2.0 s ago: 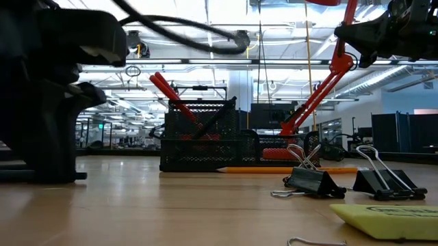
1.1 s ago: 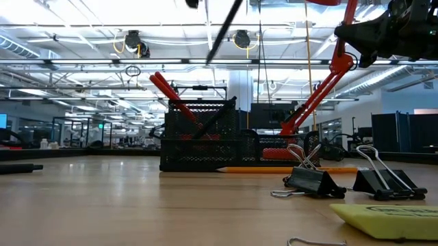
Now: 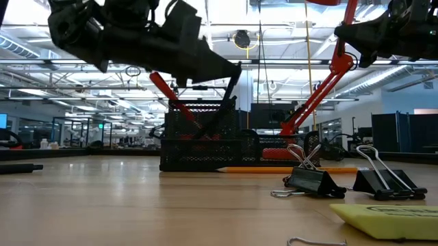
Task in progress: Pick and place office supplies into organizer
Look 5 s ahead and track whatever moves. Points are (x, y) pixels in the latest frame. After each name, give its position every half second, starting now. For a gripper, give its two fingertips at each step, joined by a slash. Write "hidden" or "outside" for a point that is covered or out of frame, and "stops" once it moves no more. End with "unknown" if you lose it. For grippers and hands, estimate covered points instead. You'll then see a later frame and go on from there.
black pen: (223, 100) (219, 109) (216, 118) (213, 120) stops
robot's left gripper: (238, 72)/(240, 71) (234, 97)/(234, 97) (234, 99)/(235, 98) (236, 96)/(238, 94) (229, 39)/(224, 32) (88, 64)/(76, 62) (29, 154)/(29, 159) (4, 164)/outside outside outside (60, 124)/(56, 124)

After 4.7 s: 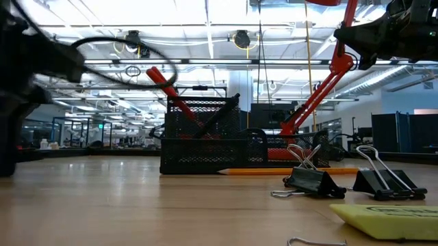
black pen: (213, 120) (213, 120) (213, 120) (213, 120) (213, 120) (211, 120) (211, 120) (211, 120) (211, 120) (208, 119) (203, 119)
black pen: hidden hidden (196, 34) (235, 63) (226, 82) (218, 97) (215, 104) (215, 108) (214, 110) (208, 119) (203, 119)
red-handled scissors: (184, 109) (184, 109) (184, 109) (184, 109) (184, 109) (181, 107) (180, 107) (180, 107) (180, 107) (177, 105) (173, 105)
robot's left gripper: (7, 178)/(3, 179) (79, 107)/(75, 106) outside (253, 48)/(254, 48) (247, 73)/(248, 73) (243, 89)/(243, 88) (239, 94)/(239, 94) (238, 97)/(238, 96) (237, 102)/(237, 101) (235, 103)/(237, 101) (238, 62)/(240, 56)

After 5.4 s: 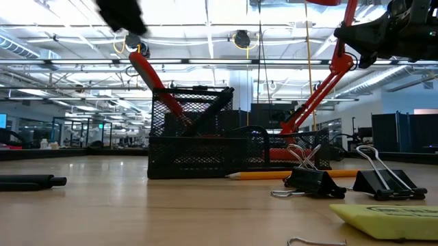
black pen: (203, 119) (203, 119) (211, 119) stops
black pen: (203, 119) (203, 119) (211, 119) stops
black pen: (15, 182) (15, 182) (15, 182) (15, 182) (15, 182) (15, 182) (15, 182) (7, 187) (100, 73) (189, 11) (233, 41)
black mesh organizer: (236, 137) (236, 137) (244, 137) stops
red-handled scissors: (173, 105) (173, 105) (181, 105) (185, 107) stops
robot's left gripper: (147, 35)/(139, 19) (143, 75)/(133, 67) (172, 148)/(171, 150) (172, 149)/(172, 151) (74, 101)/(68, 99) (54, 139)/outside (50, 195)/outside (8, 214)/outside (96, 111)/(80, 107) outside (249, 16)/(250, 15)

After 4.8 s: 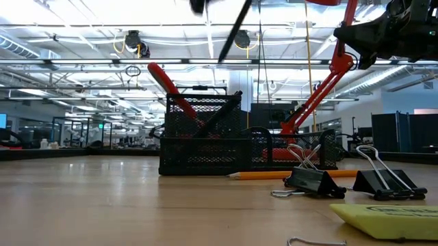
black pen: (240, 19) (222, 74) (221, 89) (220, 105) (220, 108) (220, 110) stops
robot's left gripper: outside (239, 50)/(239, 49) (238, 59)/(238, 58) (239, 88)/(240, 88) (239, 90)/(240, 89) (244, 83)/(246, 79) (245, 36)/(247, 29) (201, 94)/(200, 93) (200, 163)/(200, 164) (134, 132)/(133, 132) outside

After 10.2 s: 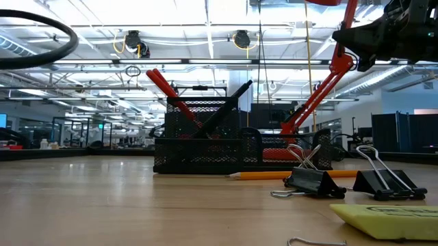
robot's left gripper: outside outside outside outside outside outside outside outside outside outside (88, 59)/(85, 57)

